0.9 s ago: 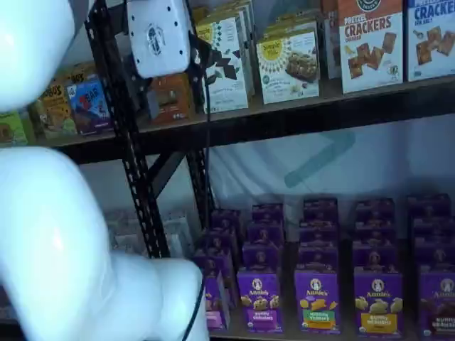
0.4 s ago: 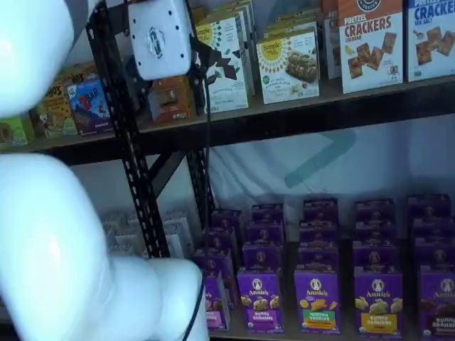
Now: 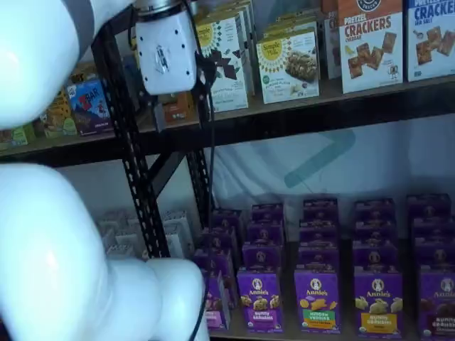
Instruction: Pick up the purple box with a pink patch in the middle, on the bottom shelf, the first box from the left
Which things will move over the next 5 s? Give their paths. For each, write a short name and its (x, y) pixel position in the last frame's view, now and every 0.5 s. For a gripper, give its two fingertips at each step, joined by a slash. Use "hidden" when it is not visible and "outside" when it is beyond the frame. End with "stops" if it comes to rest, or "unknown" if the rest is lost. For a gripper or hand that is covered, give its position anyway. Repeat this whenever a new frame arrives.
gripper: (162, 125)/(202, 122) (177, 155)/(215, 152) (185, 190)/(221, 190) (188, 225)/(222, 226) (190, 248)/(222, 250) (192, 265)/(223, 268) (195, 280)/(225, 282) (197, 293)/(227, 294) (202, 293)/(230, 293) (207, 289)/(233, 288) (211, 283)/(237, 282)

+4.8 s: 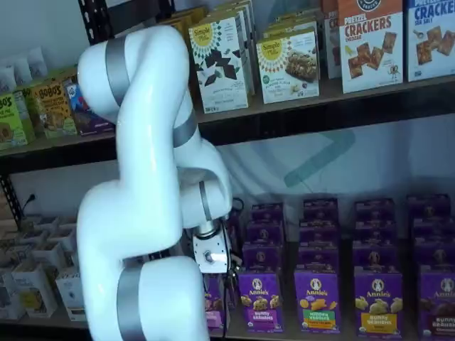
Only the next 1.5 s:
gripper: (209, 285)/(235, 284) (214, 279)/(239, 278) (214, 273)/(238, 272) (213, 267)/(237, 268)

